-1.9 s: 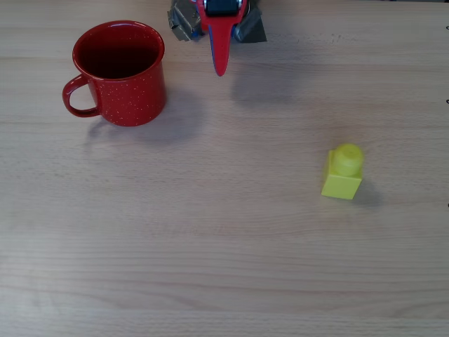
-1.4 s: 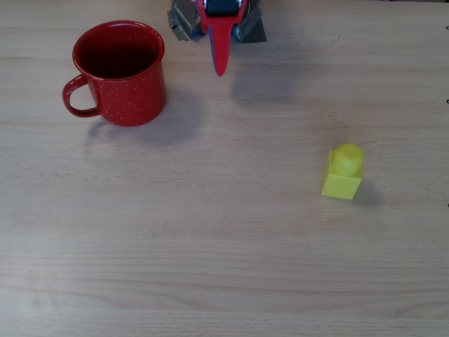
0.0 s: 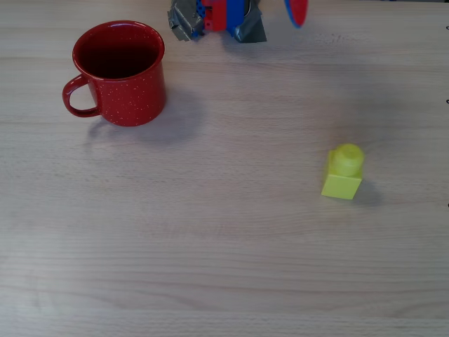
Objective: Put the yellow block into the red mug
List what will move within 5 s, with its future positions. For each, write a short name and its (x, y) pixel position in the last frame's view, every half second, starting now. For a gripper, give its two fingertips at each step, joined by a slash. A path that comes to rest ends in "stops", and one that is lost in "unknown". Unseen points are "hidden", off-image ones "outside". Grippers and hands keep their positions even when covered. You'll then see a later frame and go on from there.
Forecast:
yellow block: (343, 172) (343, 172) (343, 172) (343, 172) (343, 172) (343, 172) (343, 171) (342, 161) (331, 151) (311, 118) (239, 61)
red and blue gripper: (300, 25)/(297, 27) (315, 77)/(313, 62) (331, 128)/(328, 97) (338, 161)/(337, 114) (350, 167)/(346, 119) (349, 186)/(345, 135) (340, 197)/(338, 151) (339, 187)/(337, 153) (330, 176)/(326, 143) (314, 142)/(299, 107) (237, 83)/(236, 52)

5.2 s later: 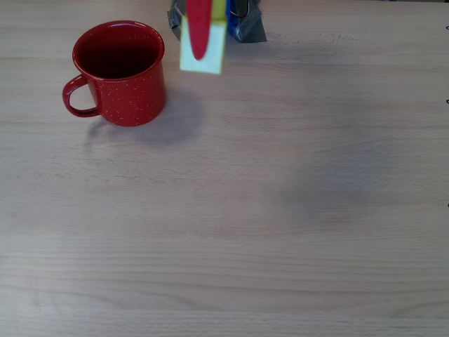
yellow block: (204, 37) (150, 20) (95, 2) (111, 31) (119, 40) (125, 50) (131, 63) (138, 76) stops
red and blue gripper: (199, 59)/(206, 29) (139, 33)/(160, 15) (80, 8)/(114, 0) (98, 48)/(123, 21) (107, 58)/(130, 30) (111, 58)/(129, 37) (116, 56)/(127, 45) (120, 54)/(126, 53) (156, 65)/(161, 66) (205, 35)/(206, 38) (214, 46)/(215, 48)

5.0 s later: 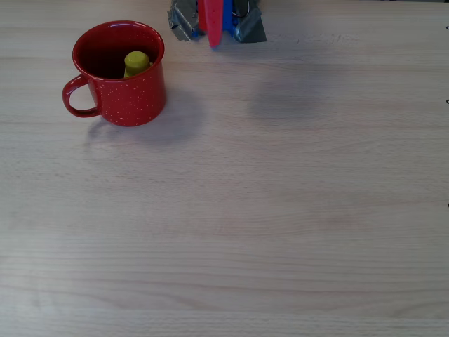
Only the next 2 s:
red and blue gripper: (214, 46)/(215, 48) (214, 75)/(214, 74) (211, 75)/(213, 75) stops

